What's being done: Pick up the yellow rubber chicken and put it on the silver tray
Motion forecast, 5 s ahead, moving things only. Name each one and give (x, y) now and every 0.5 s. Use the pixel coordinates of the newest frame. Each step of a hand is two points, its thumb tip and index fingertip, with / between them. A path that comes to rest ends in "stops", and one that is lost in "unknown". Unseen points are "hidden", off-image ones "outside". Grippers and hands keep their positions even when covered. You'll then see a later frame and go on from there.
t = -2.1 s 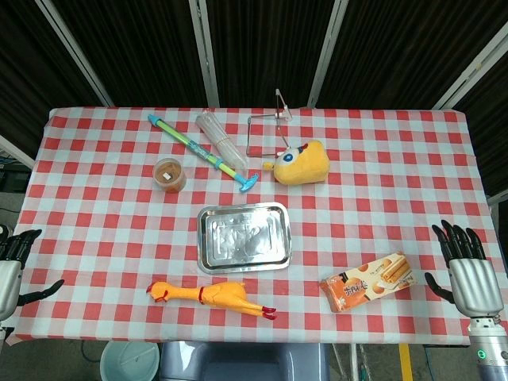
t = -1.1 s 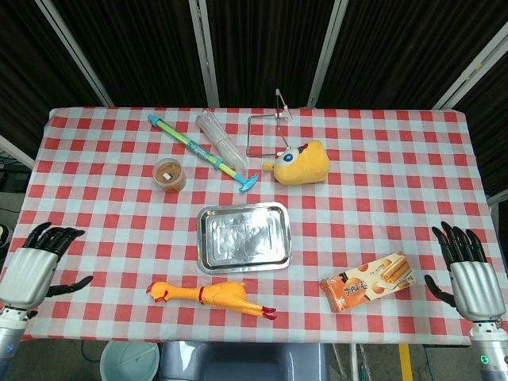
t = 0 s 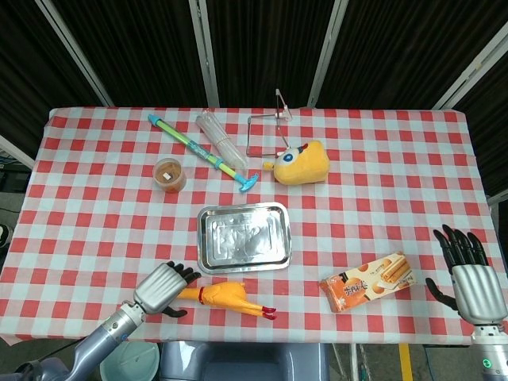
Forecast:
yellow rubber chicken: (213, 296) (213, 296) (215, 297) (198, 275) (191, 227) (225, 217) (258, 224) (271, 227) (276, 228) (278, 230) (279, 232)
left hand: (187, 313)/(201, 275) (204, 307)/(215, 279) (208, 306)/(217, 284) (190, 285)/(199, 262) (183, 237)/(190, 213) (217, 227)/(226, 202) (250, 232)/(260, 209) (264, 235)/(273, 211) (270, 238)/(279, 214) (271, 242)/(280, 217) (271, 244)/(282, 220)
right hand: (427, 279)/(434, 230) (433, 281)/(442, 233) (435, 283)/(444, 235) (403, 286)/(408, 234) (346, 283)/(340, 226) (326, 260)/(323, 202) (306, 252)/(305, 197) (296, 249)/(296, 194) (292, 247)/(291, 200) (292, 242)/(291, 214) (291, 242)/(291, 217)

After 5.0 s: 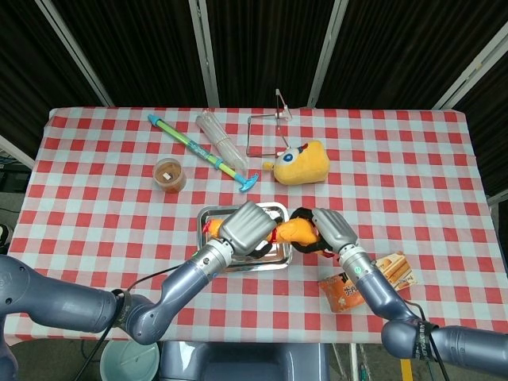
yellow rubber chicken: (279, 232) (276, 231) (270, 228) (271, 227) (280, 229) (280, 228) (282, 231) (284, 233) (271, 235) (250, 229) (242, 231)
left hand: (271, 244)/(282, 220) (269, 243)/(280, 218) (264, 236)/(275, 213) (265, 233)/(275, 211) (275, 237)/(284, 214) (275, 240)/(284, 217) (272, 241)/(280, 219) (267, 240)/(273, 221) (254, 240)/(258, 221) (233, 238)/(234, 219) (228, 246)/(234, 214)
right hand: (291, 242)/(291, 217) (291, 245)/(290, 215) (299, 264)/(292, 207) (298, 265)/(288, 210) (294, 253)/(288, 206) (294, 236)/(291, 214) (299, 238)/(292, 209) (308, 245)/(300, 199) (334, 245)/(331, 186) (354, 236)/(359, 175) (359, 232)/(366, 173)

